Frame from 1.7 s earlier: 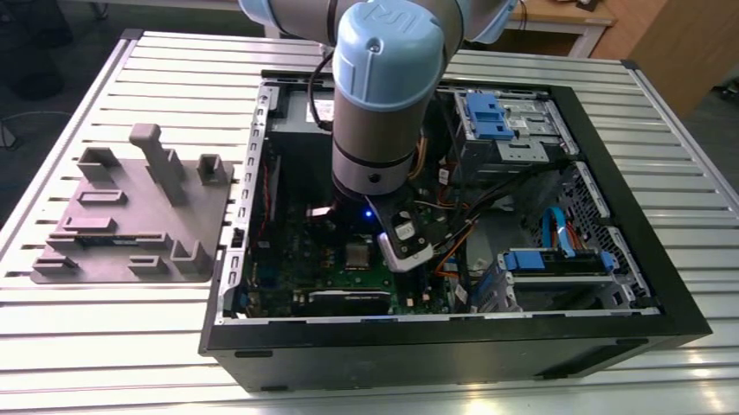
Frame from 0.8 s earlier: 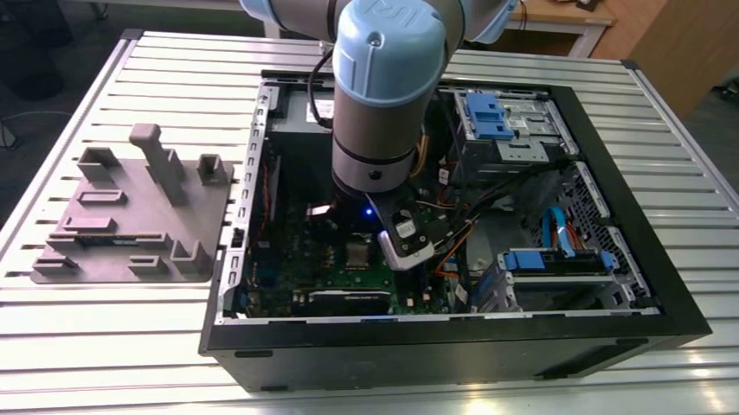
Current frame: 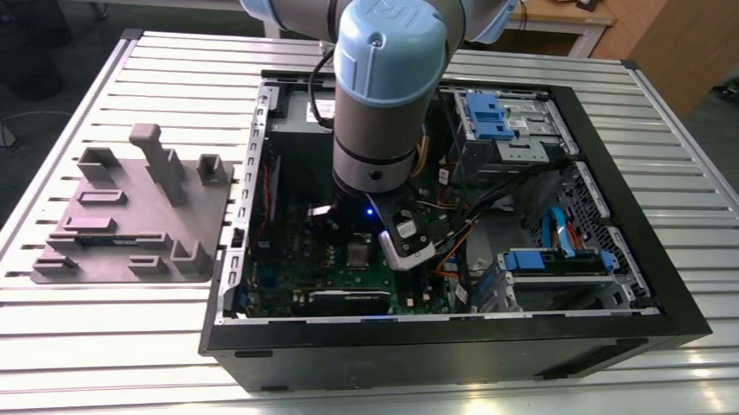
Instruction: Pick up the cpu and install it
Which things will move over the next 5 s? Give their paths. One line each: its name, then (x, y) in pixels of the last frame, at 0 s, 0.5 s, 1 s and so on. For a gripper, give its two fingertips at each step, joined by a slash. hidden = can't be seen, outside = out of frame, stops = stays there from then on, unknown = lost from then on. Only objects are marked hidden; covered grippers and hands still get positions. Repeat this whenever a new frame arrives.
gripper: (373, 255)/(347, 254) (373, 255)/(347, 254) (376, 253)/(345, 252) (374, 248)/(348, 247) (367, 248)/(354, 248) (361, 248)/(361, 248) (361, 248)/(361, 248) (361, 248)/(360, 248) (361, 248)/(360, 248) (361, 245)/(361, 245) (362, 240)/(362, 240)

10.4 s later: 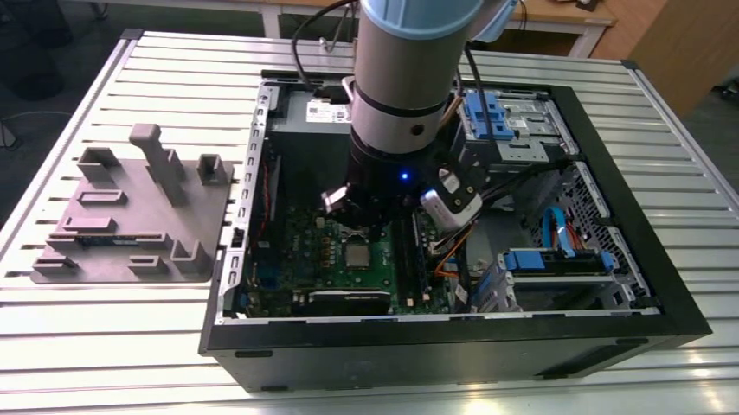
gripper: (374, 235)/(374, 235) (374, 235)/(374, 235) (374, 235)/(374, 235) (374, 229)/(374, 229) (375, 226)/(375, 226) (374, 228)/(374, 228) (374, 229)/(374, 229) (381, 227)/(381, 227) (382, 225)/(382, 226) (381, 225)/(381, 225) (384, 217)/(384, 217)

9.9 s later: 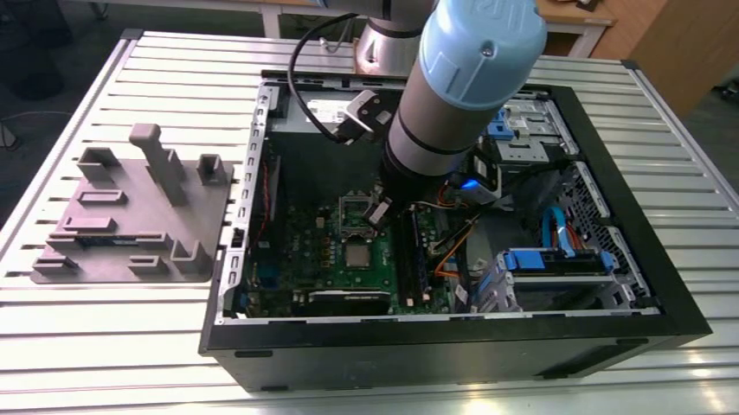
gripper: (389, 215)/(389, 215) (389, 215)/(389, 215) (389, 212)/(389, 212) (390, 205)/(390, 205) stops

